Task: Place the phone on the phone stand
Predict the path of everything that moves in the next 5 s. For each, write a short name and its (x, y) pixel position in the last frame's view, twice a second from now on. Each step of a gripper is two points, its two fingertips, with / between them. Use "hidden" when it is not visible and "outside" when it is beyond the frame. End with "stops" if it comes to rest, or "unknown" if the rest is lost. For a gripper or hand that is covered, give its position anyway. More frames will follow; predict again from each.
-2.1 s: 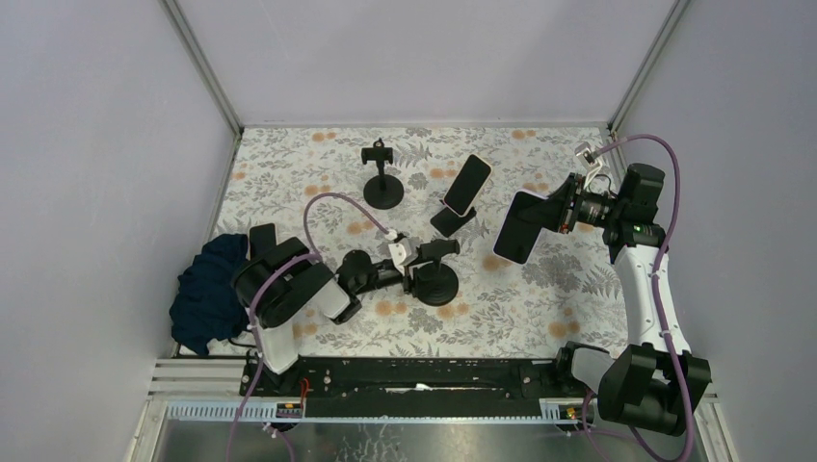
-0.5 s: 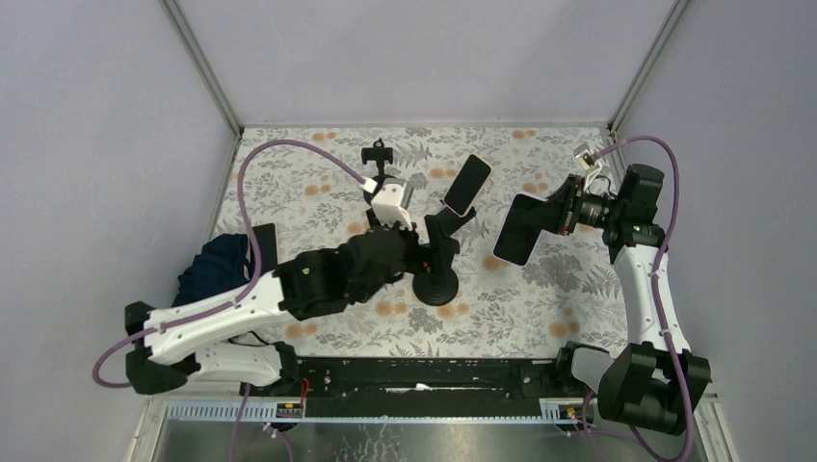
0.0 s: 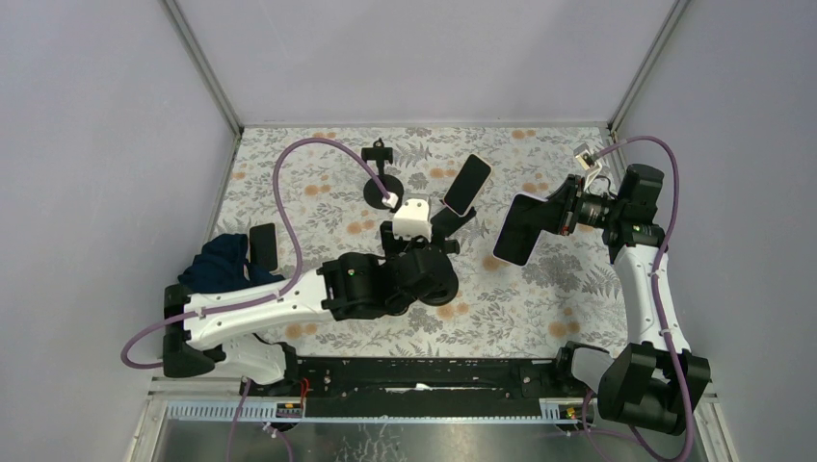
robot's left gripper: (414, 246)/(441, 249) (415, 248)/(436, 250) (415, 250)/(428, 251) (419, 251)/(420, 251) (420, 254)/(421, 254) (429, 252)/(429, 252) stops

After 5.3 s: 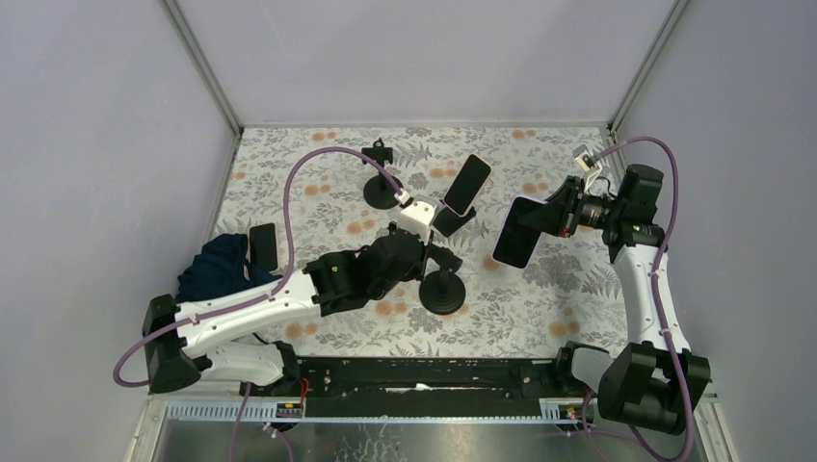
black phone in lilac case: (518, 232) (517, 233) (504, 237) (464, 262) (439, 276) (440, 269) (443, 264) (444, 263) (446, 271) (440, 265) (434, 256)
robot's left gripper: (426, 247)/(431, 250) (428, 249)/(428, 249) (429, 249)/(429, 249) (428, 250)/(428, 250) (432, 251)/(432, 251) (430, 252)/(430, 252) (433, 251)/(433, 251) (446, 247)/(446, 247) (436, 248)/(436, 248) (431, 248)/(431, 248) (427, 249)/(427, 249)
robot's right gripper: (518, 217)/(518, 216) (518, 217)/(518, 216) (499, 224)/(499, 222) (450, 259)/(448, 255) (426, 270)/(423, 267) (434, 264)/(432, 260) (436, 260)/(433, 257) (445, 252)/(444, 248) (437, 259)/(437, 257) (435, 253)/(433, 251) (429, 242)/(428, 240)

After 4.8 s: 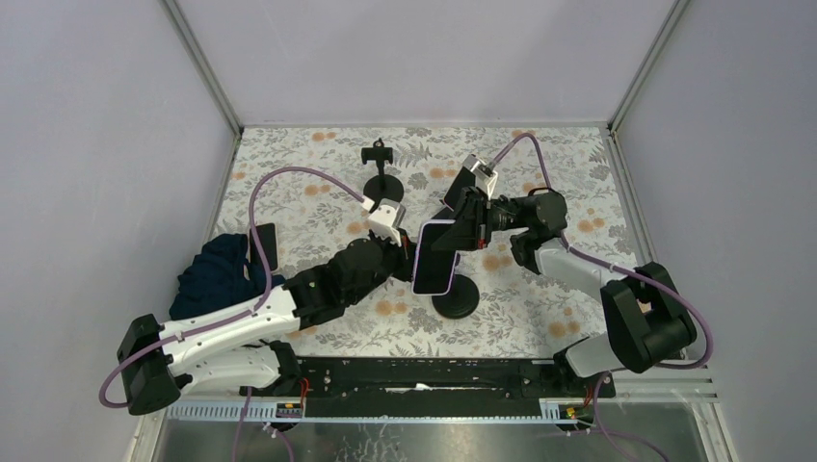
black round-base phone stand: (453, 285) (453, 281) (456, 287) (462, 299) (463, 298) (457, 289) (448, 288) (446, 285) (443, 281) (446, 276) (448, 272)

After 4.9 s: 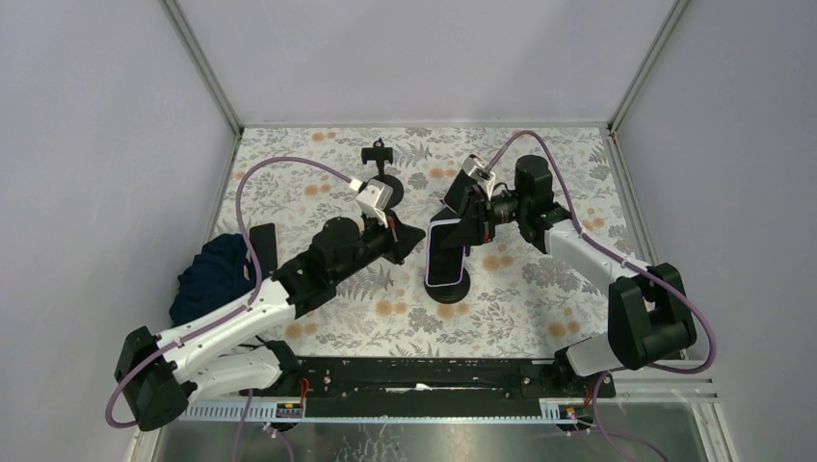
black phone in lilac case: (446, 253) (444, 253) (445, 249) (442, 184) (461, 184) (468, 189) (462, 184) (454, 182) (444, 180) (434, 179) (433, 177)
black round-base phone stand: (448, 272) (449, 271) (449, 271) (449, 271) (449, 271) (444, 268) (421, 254) (410, 248) stops
robot's left gripper: (426, 232)/(426, 232) (413, 244)/(427, 251) (412, 245)/(430, 256) (401, 238)/(420, 260) (420, 268)/(442, 294) (442, 252)/(458, 266) (431, 246)/(433, 247) (398, 224)/(411, 237) (377, 224)/(394, 238) (375, 212)/(393, 214) (378, 227)/(393, 227)
robot's right gripper: (440, 243)/(439, 241) (438, 239)/(437, 238) (438, 236)/(437, 235) (438, 182)/(437, 179) (464, 165)/(465, 162) (465, 176)/(466, 173) (459, 174)/(460, 171) (441, 171)/(441, 169) (427, 170)/(427, 167) stops

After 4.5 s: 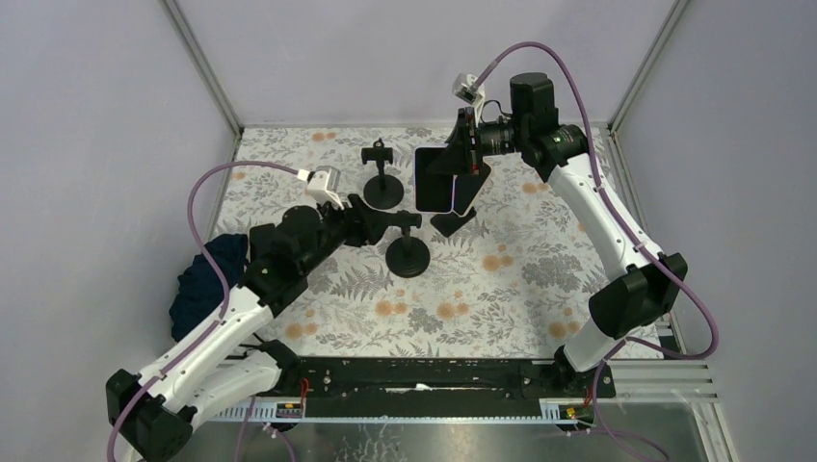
black phone in lilac case: (434, 179) (433, 177) (433, 176) (433, 176) (431, 178) (428, 182) (414, 209) (403, 222) (398, 233) (401, 234) (407, 234)
black round-base phone stand: (407, 246) (407, 246) (407, 246) (407, 246) (407, 246) (406, 246) (412, 251) (419, 256) (430, 265) stops
robot's left gripper: (376, 213)/(393, 214) (377, 226)/(393, 226) (383, 222)/(390, 223) (383, 222)/(390, 222) (384, 220)/(389, 220) (387, 221)/(387, 221) (393, 222)/(393, 222) (399, 225)/(399, 225) (401, 230)/(401, 230) stops
robot's right gripper: (426, 168)/(426, 166) (425, 167)/(425, 164) (425, 166)/(425, 163) (425, 166)/(425, 163) (425, 166)/(425, 163) (423, 168)/(423, 165) (403, 204)/(402, 201) (395, 214)/(395, 211) (391, 226)/(389, 224) (395, 225)/(393, 222) (397, 227)/(396, 225)

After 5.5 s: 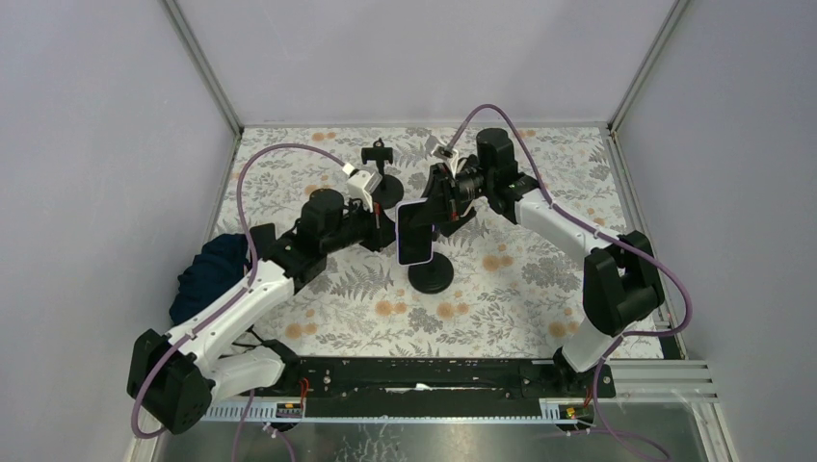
black phone in lilac case: (415, 232) (422, 227) (423, 222) (422, 219) (422, 216) stops
black round-base phone stand: (428, 260) (428, 252) (426, 249) (426, 248) (427, 246) stops
robot's left gripper: (405, 229)/(405, 229) (409, 224)/(409, 224) (408, 219)/(408, 219) (405, 215)/(405, 215) stops
robot's right gripper: (410, 223)/(409, 220) (422, 218)/(420, 216) (424, 214)/(423, 211) (425, 210)/(425, 208) (429, 208)/(430, 206) stops

